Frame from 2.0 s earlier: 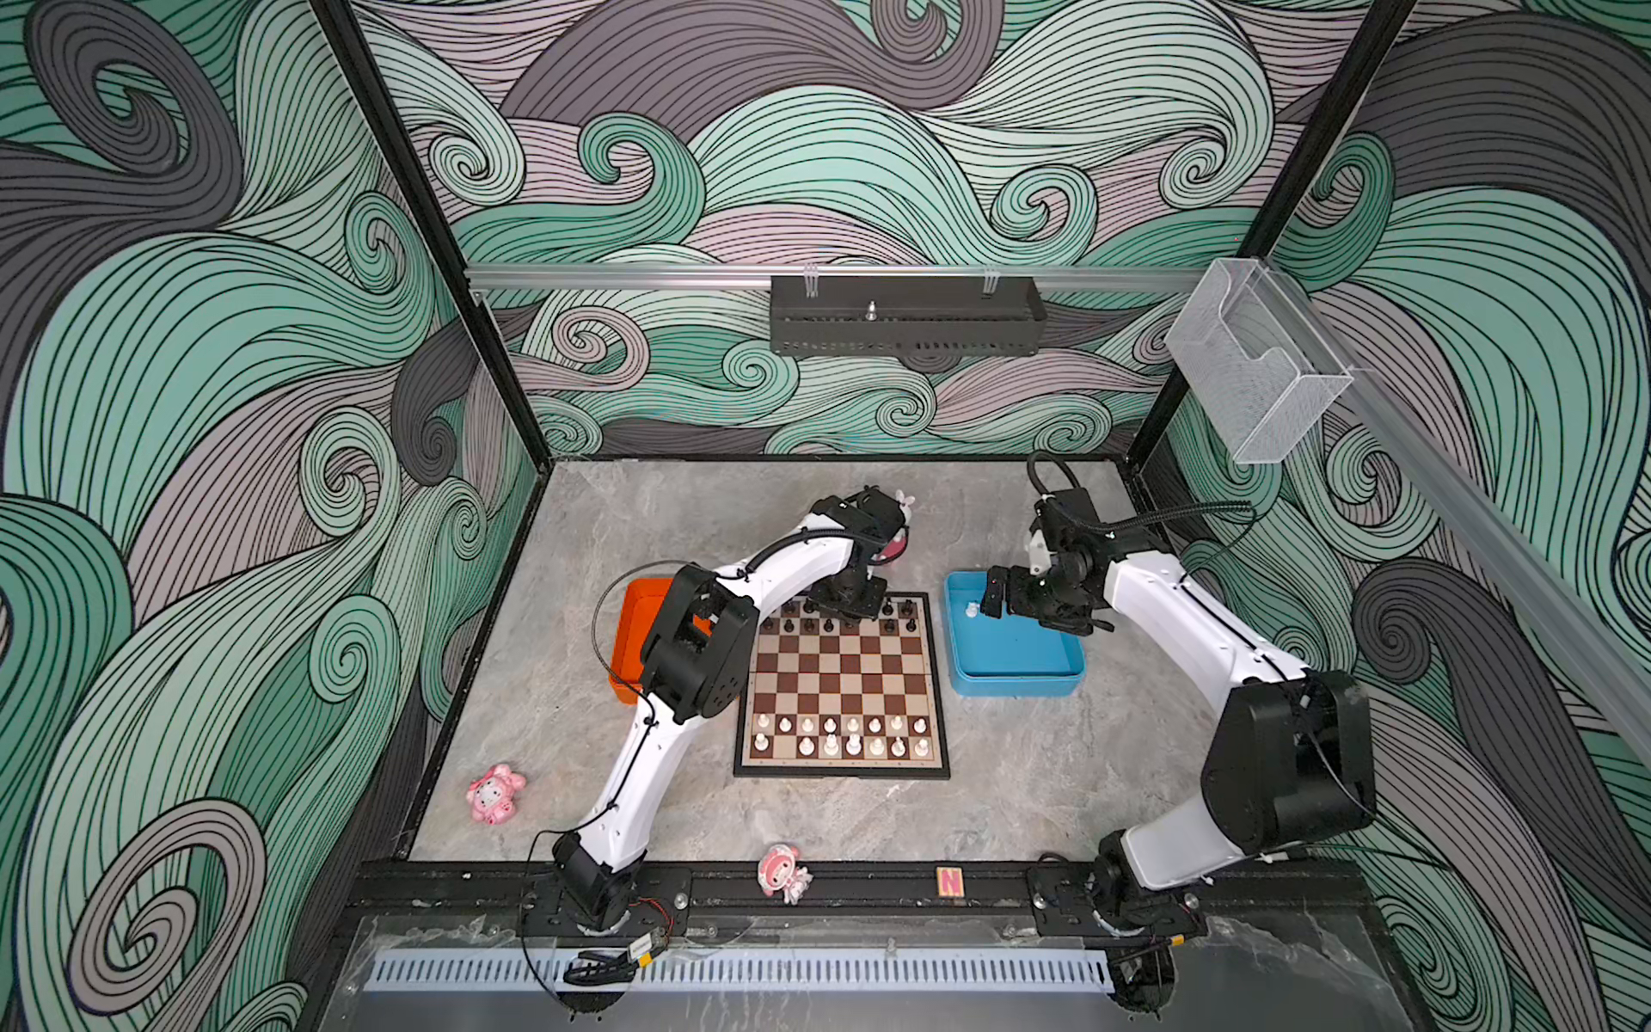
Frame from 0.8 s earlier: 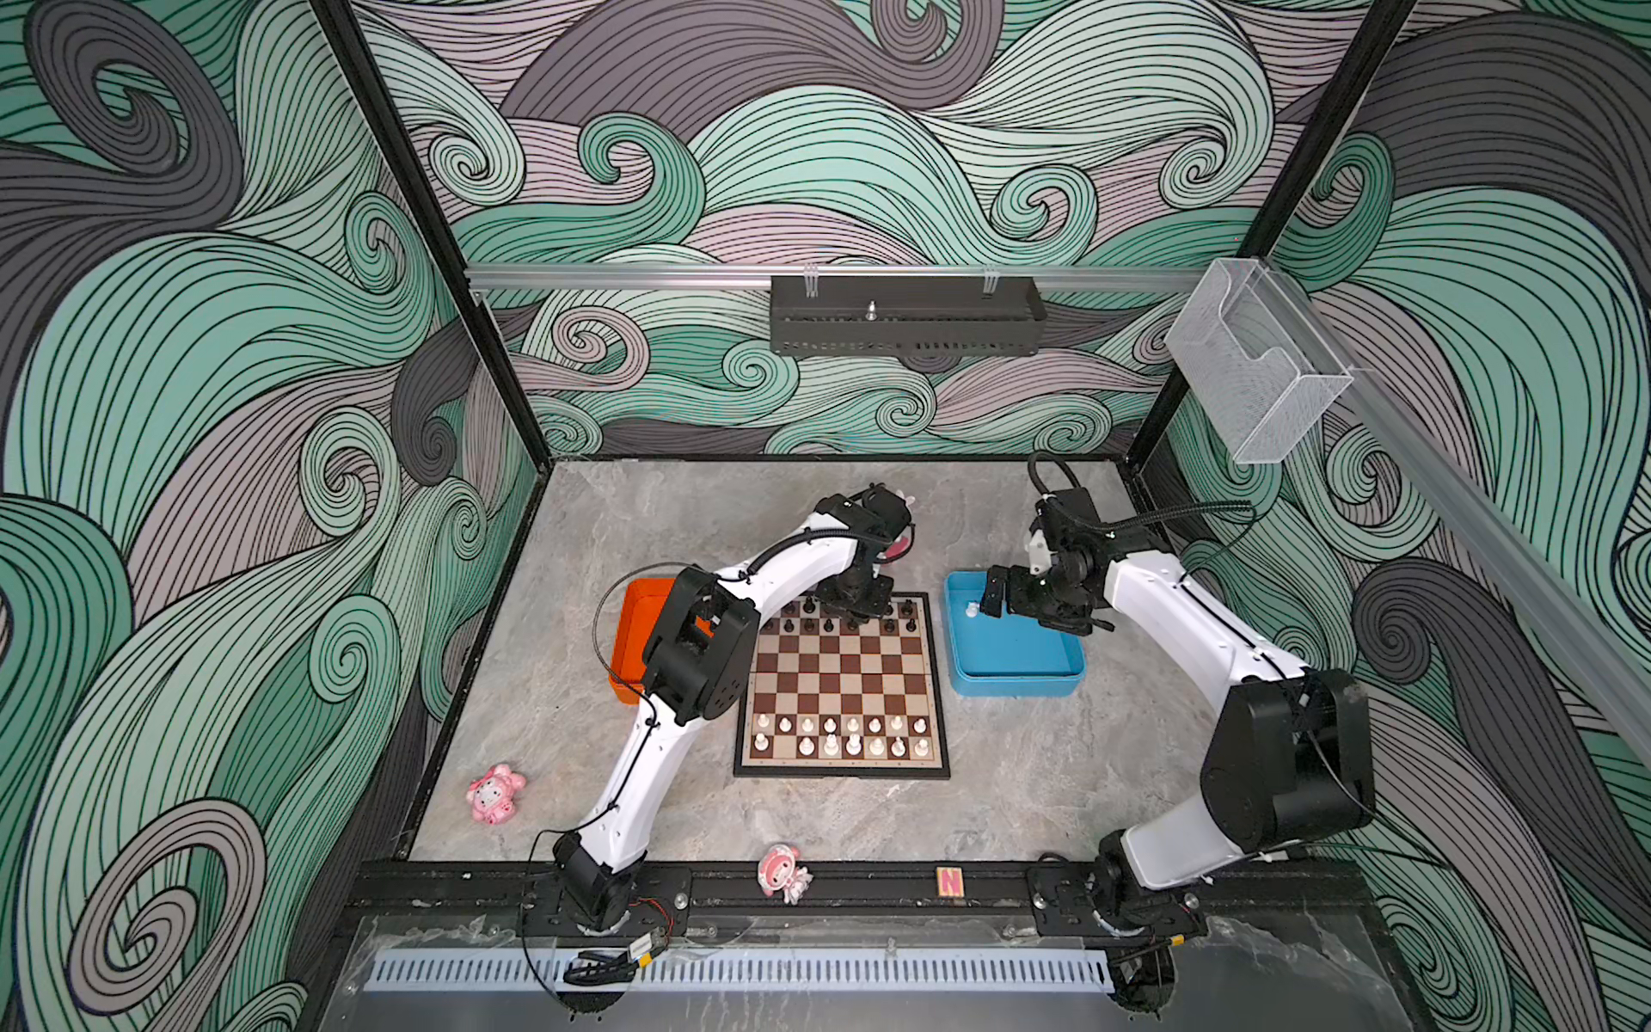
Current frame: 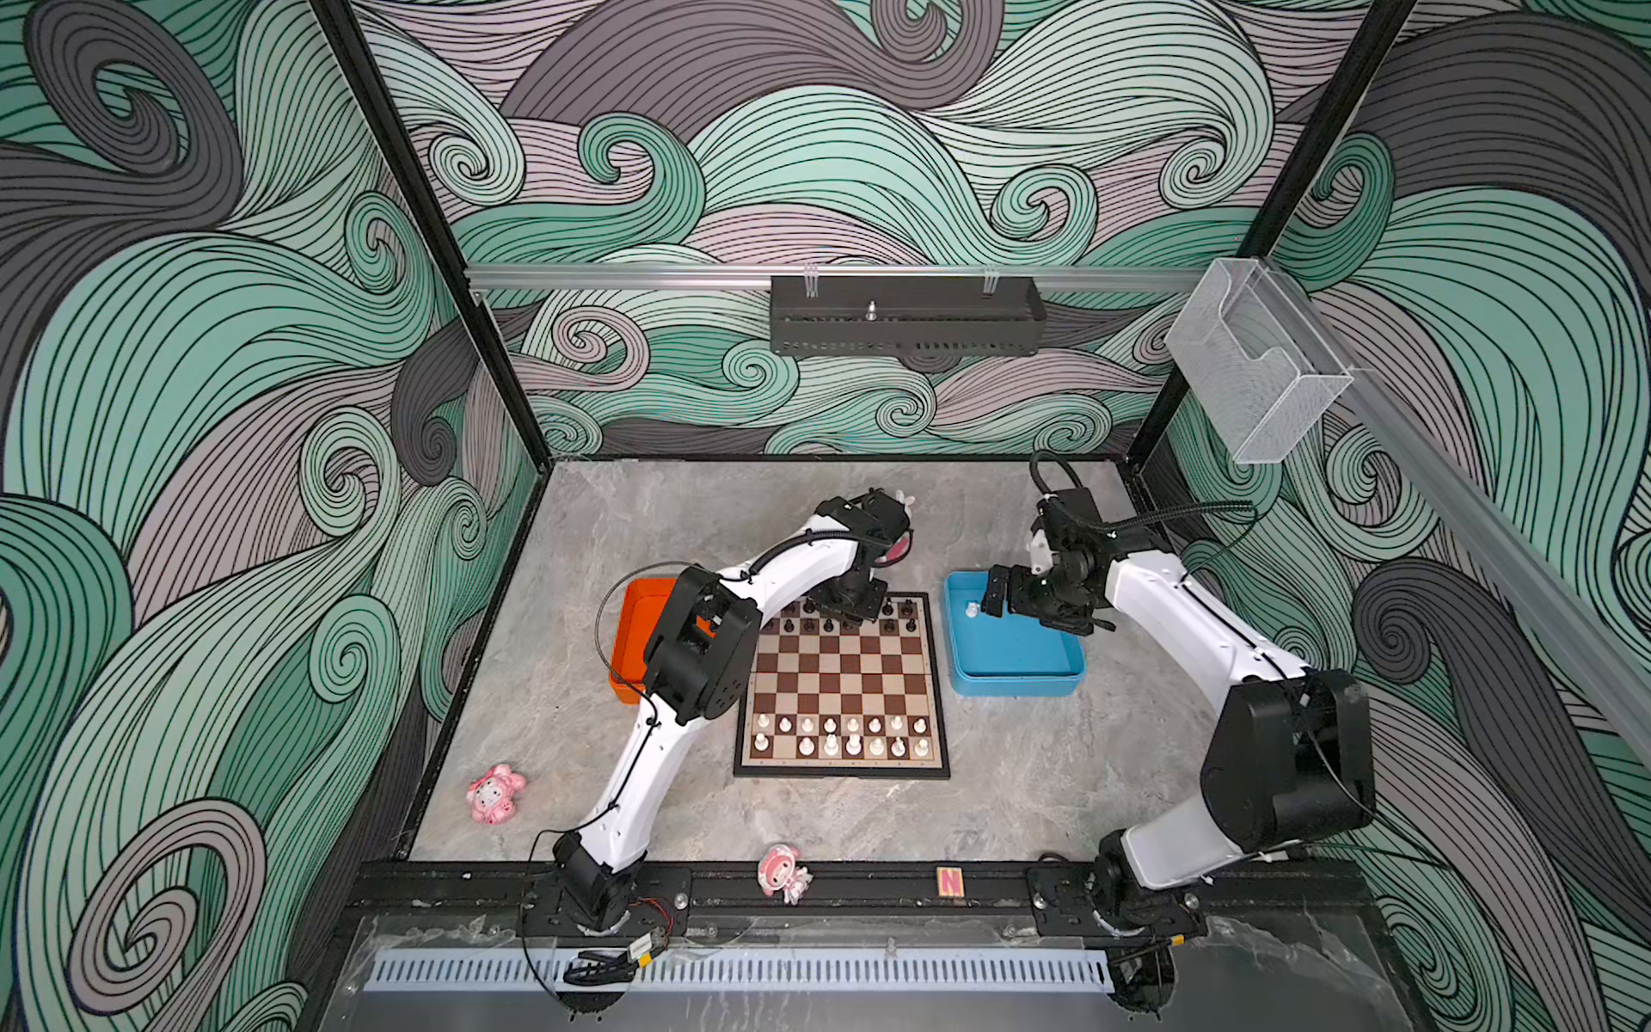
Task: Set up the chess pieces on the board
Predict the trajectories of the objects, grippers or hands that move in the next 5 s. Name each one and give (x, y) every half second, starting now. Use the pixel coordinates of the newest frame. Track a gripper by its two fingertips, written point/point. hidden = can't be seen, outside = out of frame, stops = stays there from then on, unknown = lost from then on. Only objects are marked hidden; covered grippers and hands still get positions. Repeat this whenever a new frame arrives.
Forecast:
white pawn: (973, 609) (973, 609) (973, 609) (973, 609) (973, 609) (973, 609) (973, 609) (973, 609) (972, 609) (968, 605) (938, 598)
robot's left gripper: (843, 619)/(854, 622) (846, 621)/(857, 625) (847, 622)/(857, 625) (847, 622)/(858, 626) (838, 610)/(861, 617) (821, 586)/(847, 593) (750, 565)/(776, 567) (743, 566)/(769, 566) (743, 567)/(769, 567) (742, 569)/(768, 568) (714, 560)/(739, 556)
robot's right gripper: (984, 607)/(1045, 621) (985, 607)/(1046, 622) (986, 608)/(1047, 623) (986, 608)/(1048, 623) (983, 603)/(1042, 618) (986, 590)/(1027, 611) (978, 597)/(1006, 620) (970, 598)/(988, 614) (970, 603)/(979, 611) (969, 606)/(972, 609) (955, 578)/(958, 579)

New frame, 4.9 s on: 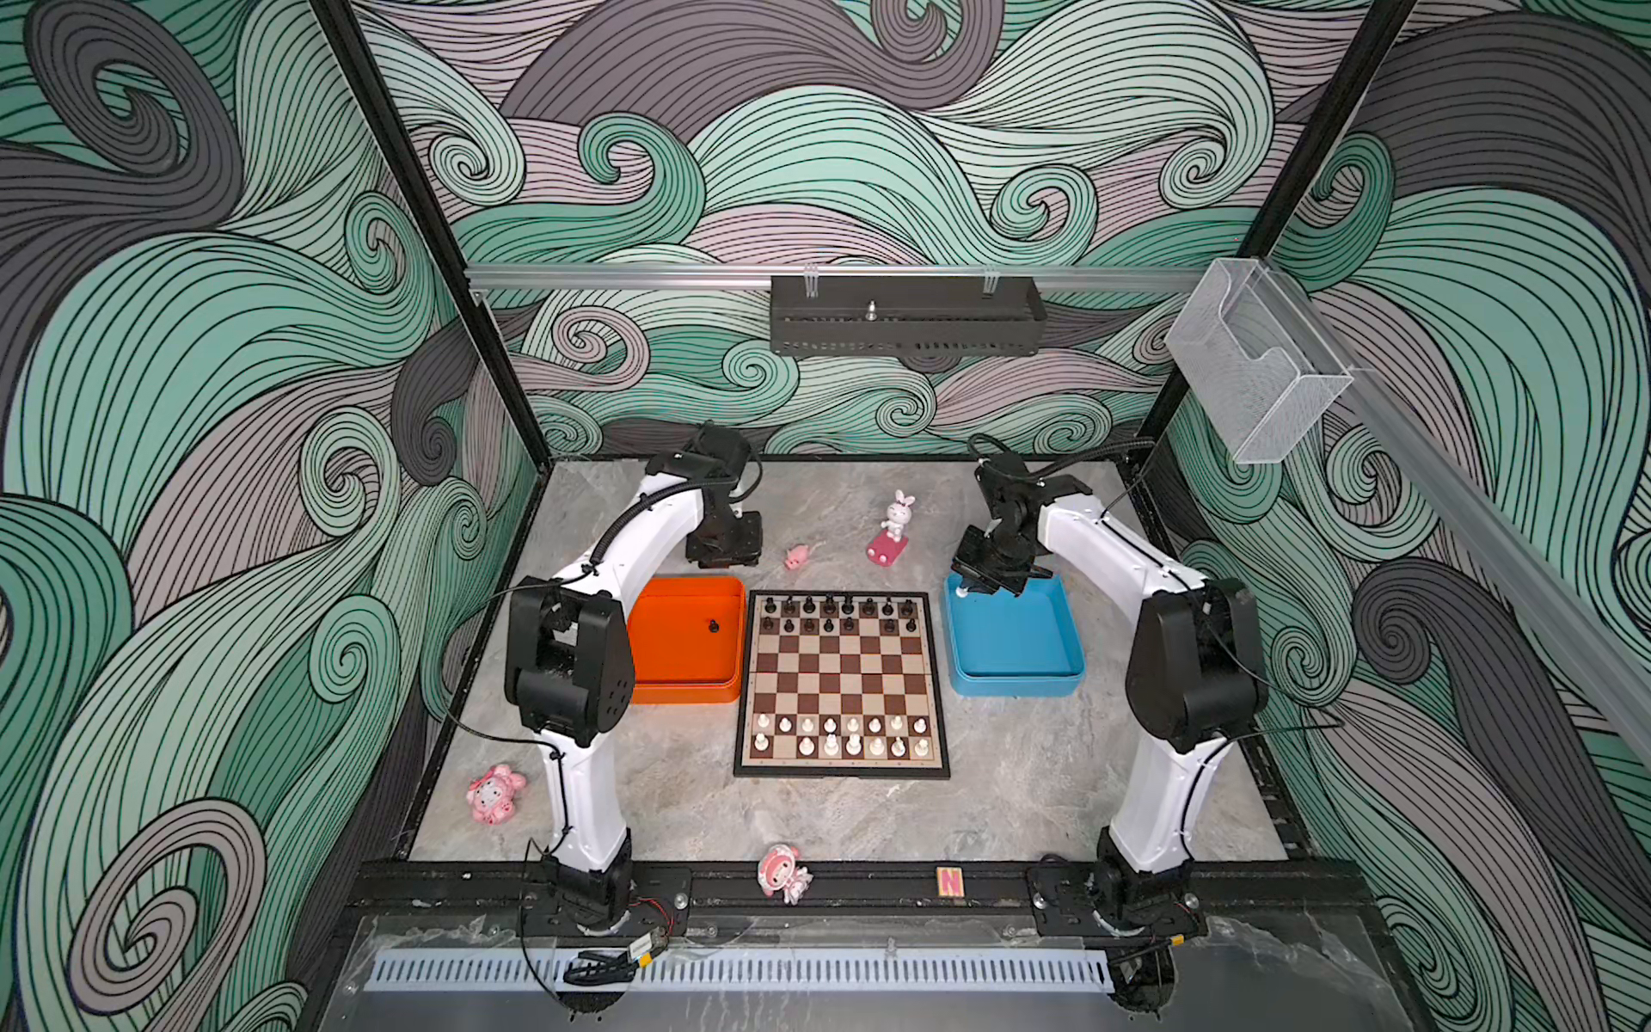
white pawn: (962, 591) (841, 627) (784, 707) (786, 715) stops
robot's left gripper: (728, 563)/(753, 561) (645, 553)/(669, 544) (619, 559)/(642, 547) stops
robot's right gripper: (963, 586)/(967, 587) (847, 622)/(851, 622) (791, 702)/(795, 701) (789, 713)/(792, 712) (785, 730)/(789, 728) stops

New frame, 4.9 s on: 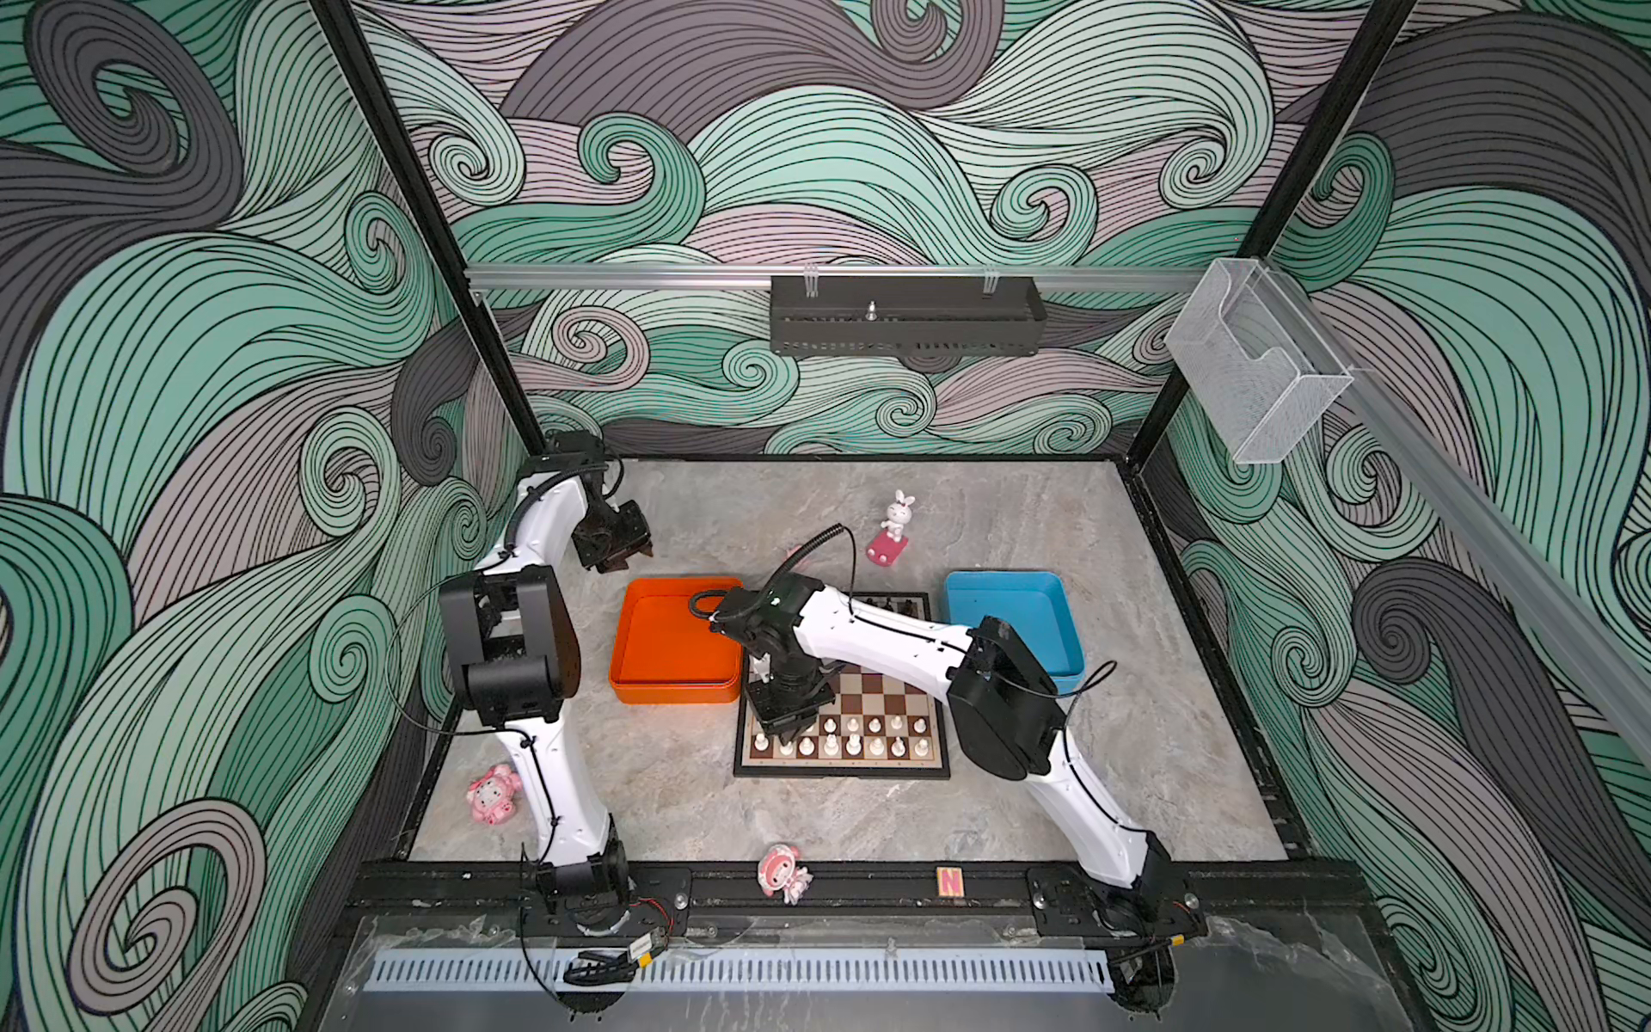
robot's left gripper: (629, 565)/(652, 552) (629, 565)/(652, 552) (630, 565)/(653, 552) (630, 565)/(653, 552) (632, 566)/(655, 553) (677, 598)/(703, 589) (686, 618)/(714, 611) (697, 624)/(725, 618) (702, 621)/(723, 617) stops
robot's right gripper: (785, 740)/(790, 739) (784, 739)/(788, 737) (781, 740)/(790, 736) (779, 737)/(792, 732) (791, 674)/(807, 670) (898, 581)/(940, 582) (953, 578)/(1016, 595) stops

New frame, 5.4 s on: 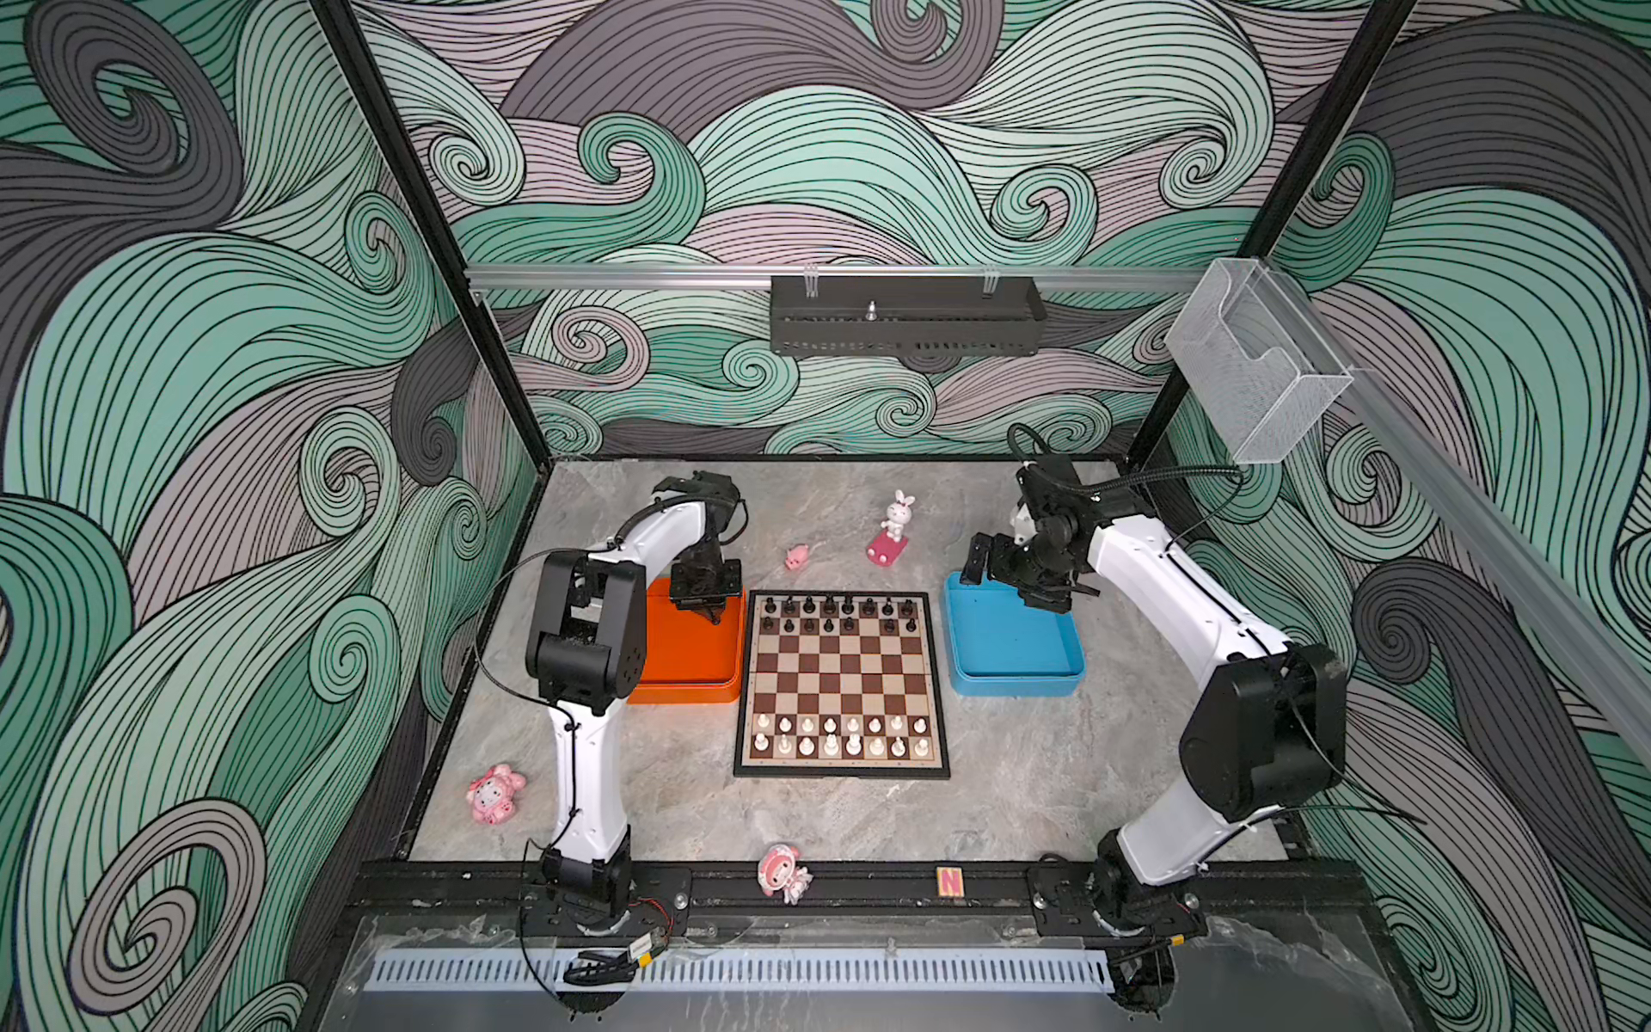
black pawn: (715, 617) (810, 565) (864, 609) (869, 614) stops
robot's left gripper: (714, 618)/(718, 618) (814, 561)/(820, 562) (862, 607)/(868, 609) (867, 611)/(873, 613) (868, 616)/(875, 619) (870, 616)/(876, 619) (868, 620)/(875, 623) (868, 622)/(875, 625) (866, 622)/(877, 625) (865, 614)/(881, 619) (850, 571)/(890, 585)

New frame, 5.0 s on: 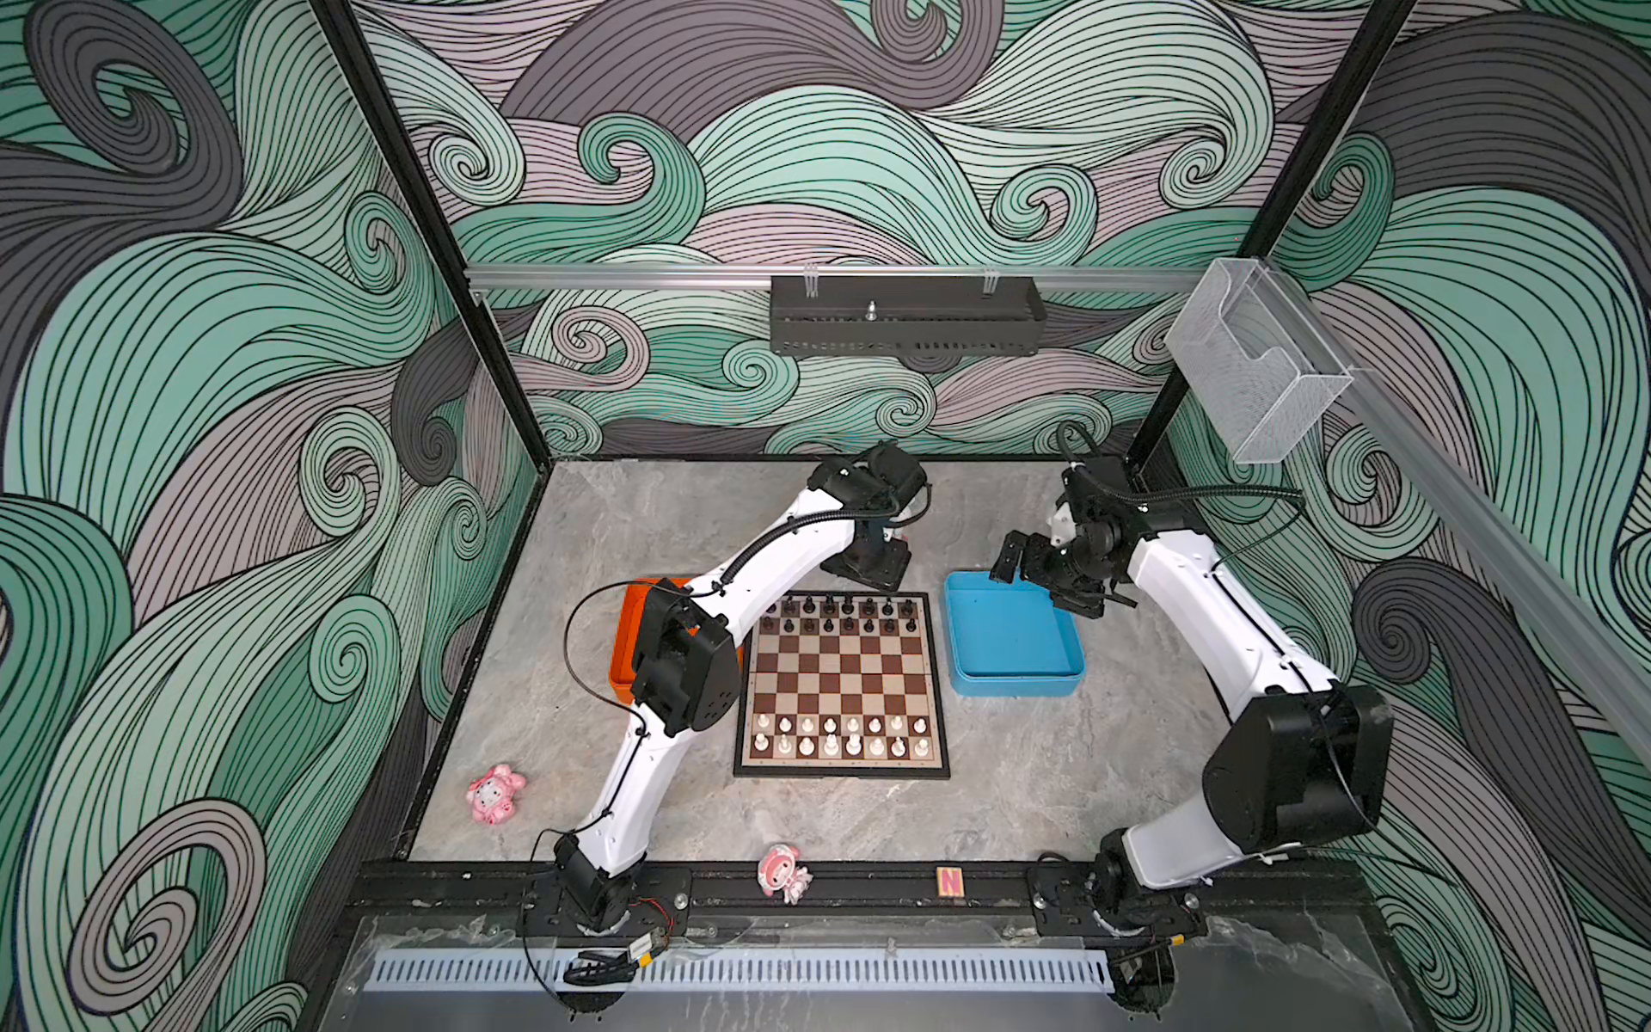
robot's left gripper: (850, 571)/(890, 585) (695, 521)/(759, 520) (592, 556)/(652, 543) (592, 588)/(651, 577) (598, 587)/(655, 577) (594, 610)/(654, 600) stops
robot's right gripper: (993, 575)/(1053, 601) (1021, 549)/(1084, 576) (1047, 576)/(1111, 594) (1042, 573)/(1106, 581) (1022, 580)/(1081, 584) (1019, 591)/(1078, 592) (1015, 591)/(1074, 589) (1005, 594)/(1062, 586) (1017, 591)/(1076, 589) stops

